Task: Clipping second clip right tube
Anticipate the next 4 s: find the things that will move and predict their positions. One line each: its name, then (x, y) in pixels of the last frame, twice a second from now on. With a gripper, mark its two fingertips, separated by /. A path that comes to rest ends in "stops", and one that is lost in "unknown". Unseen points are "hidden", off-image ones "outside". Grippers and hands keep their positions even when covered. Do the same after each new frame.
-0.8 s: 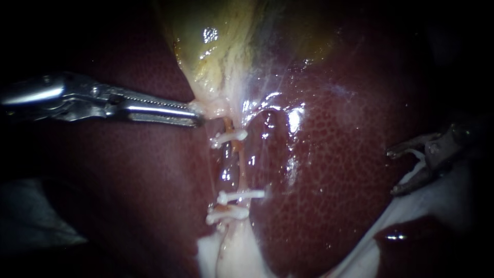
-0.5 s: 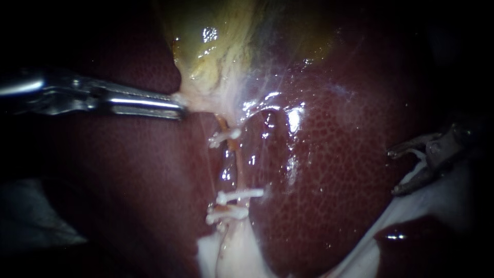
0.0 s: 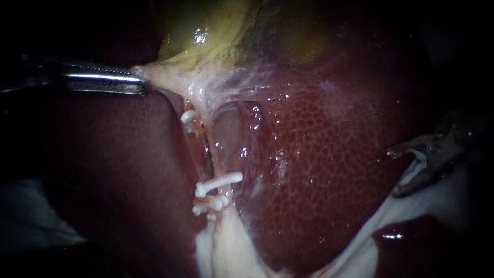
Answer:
white surgical clip: (412, 165) (382, 168) (326, 171) (271, 173) (239, 181) (222, 189) (208, 188) (207, 186) (207, 194)
left gripper: (145, 75)/(146, 89) (144, 78)/(146, 94) (146, 79)/(147, 95) (147, 80)/(149, 95) stops
right gripper: (388, 153)/(394, 193) (350, 156)/(358, 203) (298, 158)/(303, 201) (246, 159)/(247, 199) (215, 168)/(216, 204) (198, 177)/(202, 211) (182, 179)/(188, 209) (178, 177)/(185, 207) (179, 192)/(183, 207)

